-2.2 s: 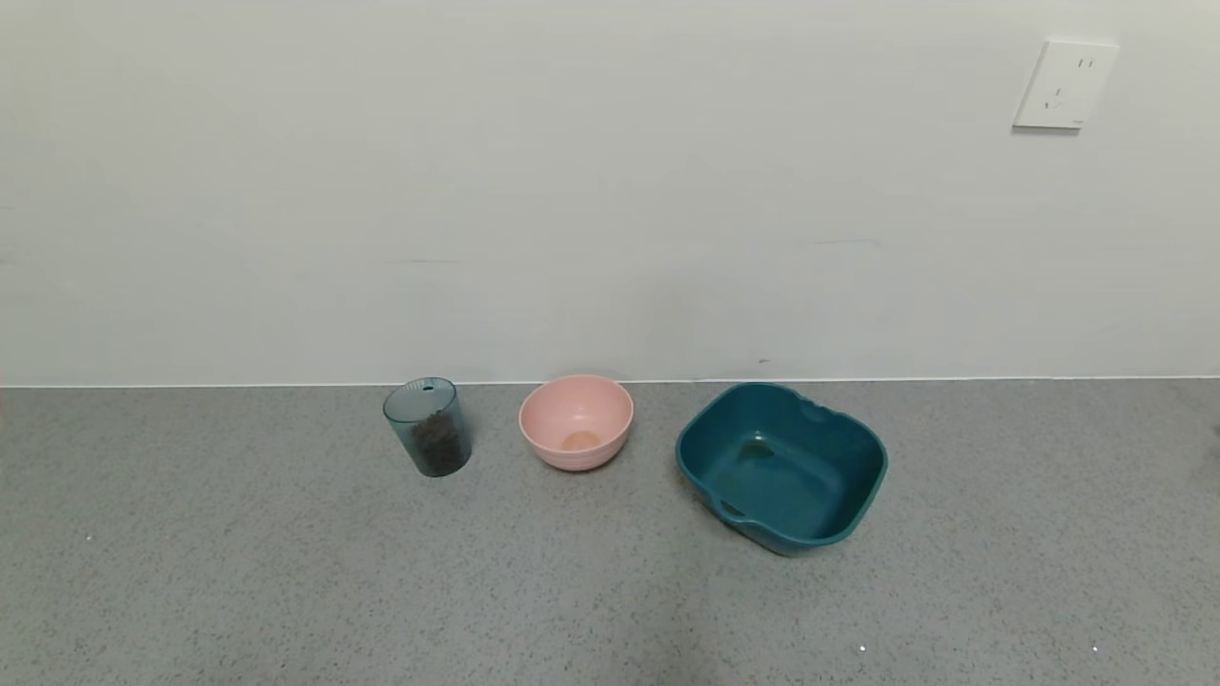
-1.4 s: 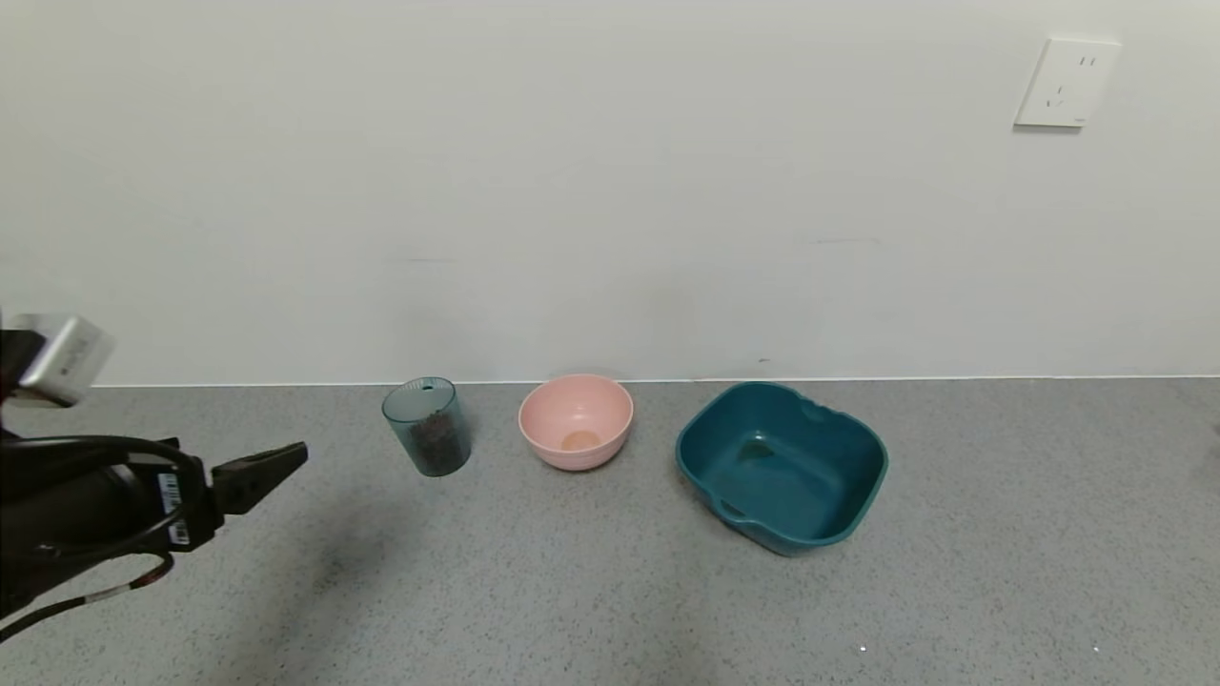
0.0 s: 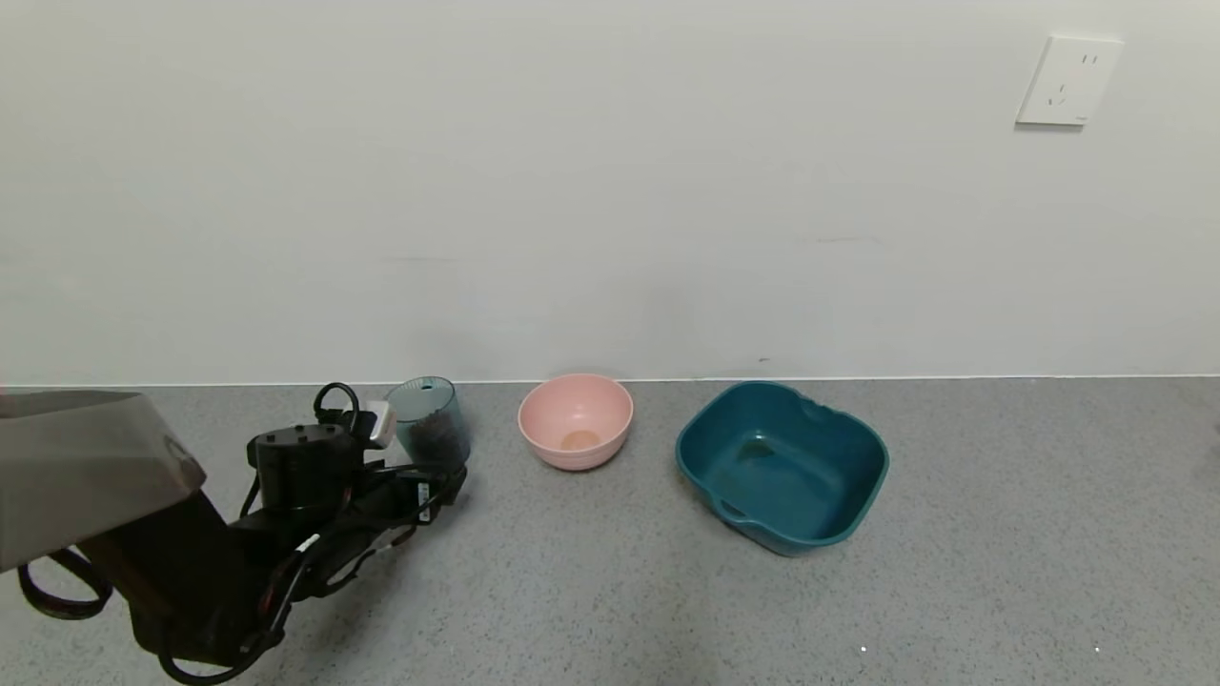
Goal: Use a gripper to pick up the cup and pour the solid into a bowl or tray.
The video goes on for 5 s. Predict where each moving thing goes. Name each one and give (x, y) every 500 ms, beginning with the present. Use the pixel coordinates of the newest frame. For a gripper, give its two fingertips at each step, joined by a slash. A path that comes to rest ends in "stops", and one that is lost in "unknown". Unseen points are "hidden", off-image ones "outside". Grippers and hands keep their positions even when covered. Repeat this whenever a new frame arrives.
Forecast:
translucent blue cup: (431, 425) (432, 423) (434, 422) (435, 421) (436, 421) (438, 421) (437, 419) (434, 413) (428, 380) (440, 368) (460, 350)
robot's left gripper: (377, 467)/(455, 470) (395, 445)/(469, 446) (399, 431)/(472, 431) (400, 428)/(472, 426) (403, 420)/(474, 417) (410, 420)/(468, 417) (412, 422)/(467, 419) (410, 415)/(466, 413) (395, 377)/(455, 383) (403, 364)/(462, 388) (421, 332)/(477, 365)

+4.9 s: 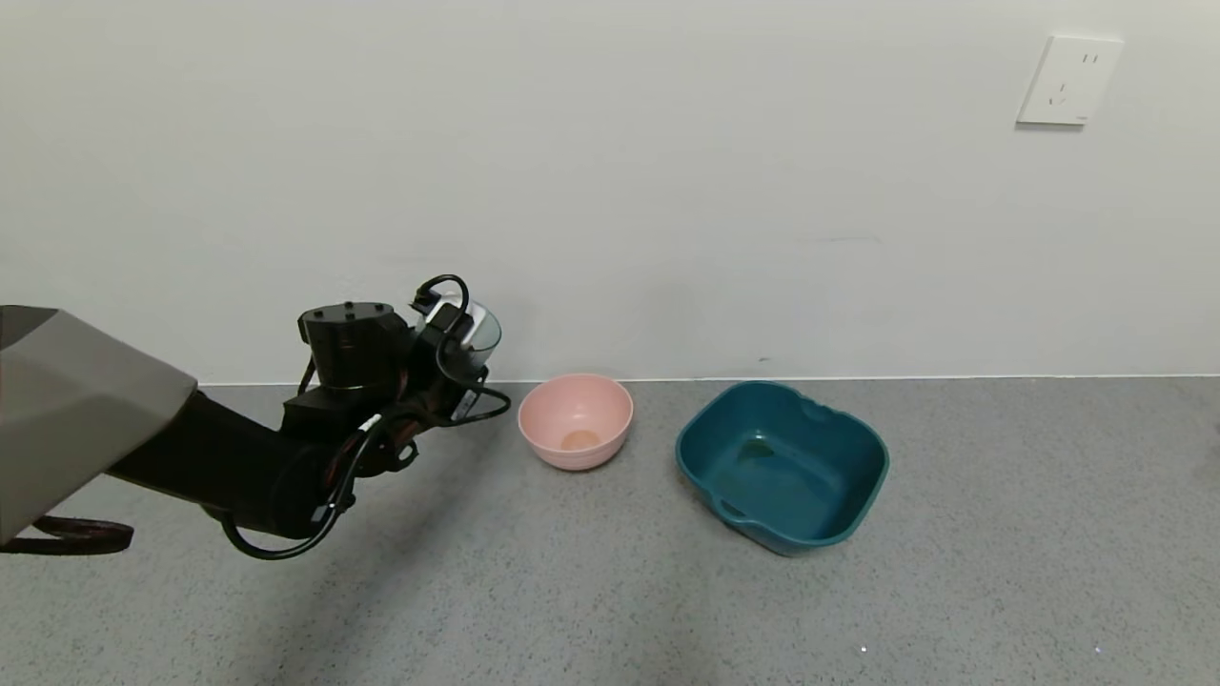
translucent blue cup: (457, 351) (477, 346) (489, 342) (499, 344) (507, 349) (516, 354) (525, 364) (526, 370) stops
brown coffee beans: hidden hidden hidden hidden hidden hidden hidden (543, 398) (556, 412) (568, 425) (574, 431)
robot's left gripper: (417, 335)/(474, 367) (439, 323)/(488, 364) (453, 312)/(492, 359) (459, 316)/(489, 367) (466, 321)/(487, 373) (476, 321)/(492, 373) (491, 331)/(501, 383) (494, 335)/(499, 388) stops

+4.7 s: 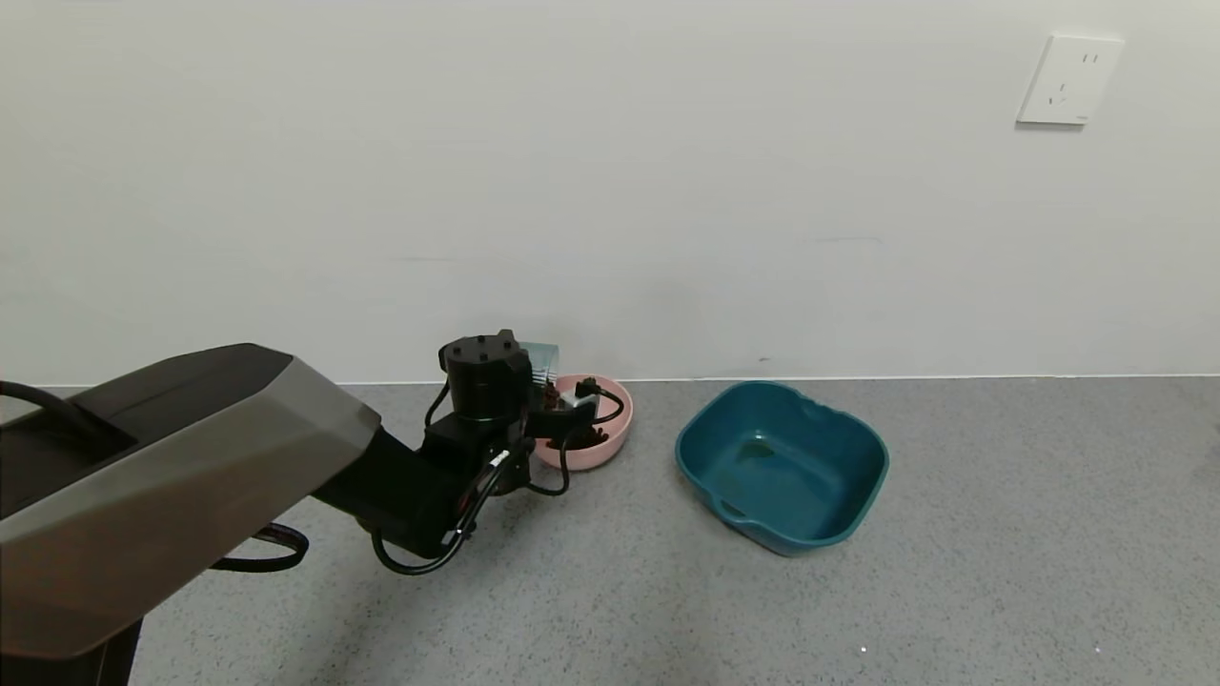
translucent blue cup: (530, 375) (530, 375) (530, 375) (525, 372) (516, 370) (500, 371) (473, 365) (429, 346) (388, 332) (383, 343) (394, 362)
robot's left gripper: (499, 336)/(497, 389) (499, 337)/(496, 390) (499, 336)/(496, 390) (496, 333)/(495, 386) (484, 334)/(493, 387) (467, 343)/(501, 391) (430, 347)/(476, 393) (397, 335)/(465, 364) (371, 325)/(436, 335) (367, 335)/(429, 339) (365, 354)/(426, 351)

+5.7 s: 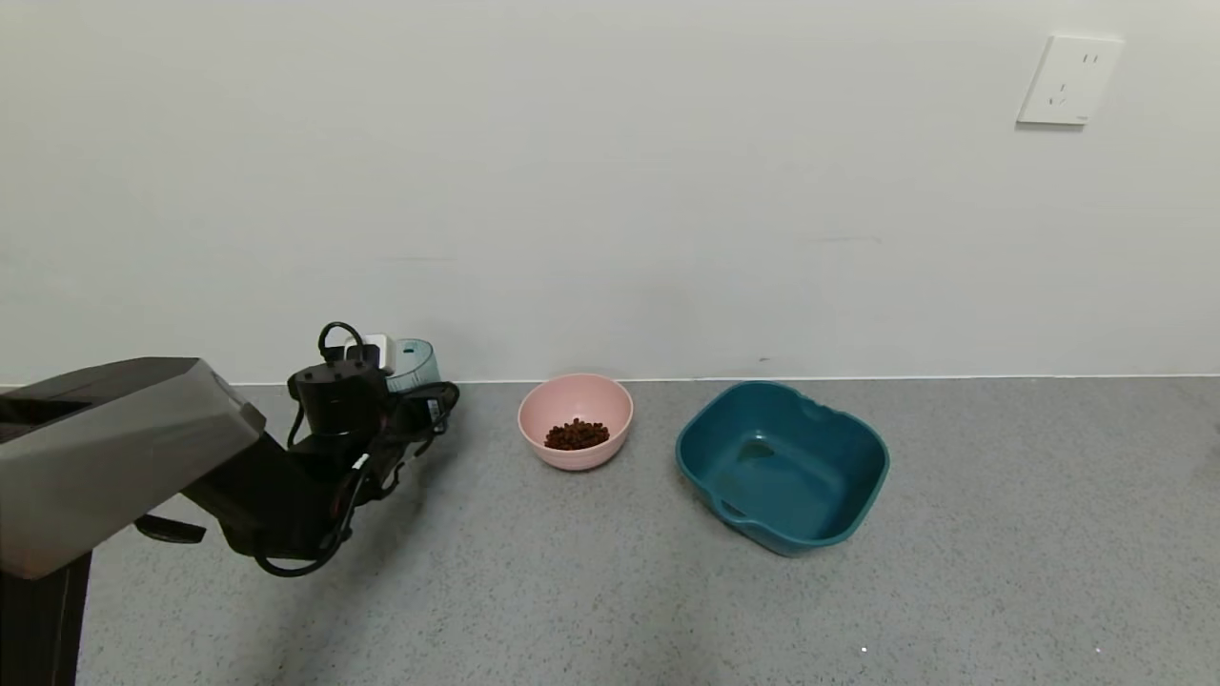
translucent blue cup: (410, 389) (422, 407) (427, 416) (431, 419) (427, 421) stops
robot's left gripper: (383, 388)/(441, 382) (395, 409)/(451, 401) (399, 419)/(455, 410) (398, 423)/(460, 413) (394, 429)/(463, 419) (362, 415)/(442, 406) (291, 374)/(393, 368) (181, 332)/(318, 337) outside/(108, 425) outside outside

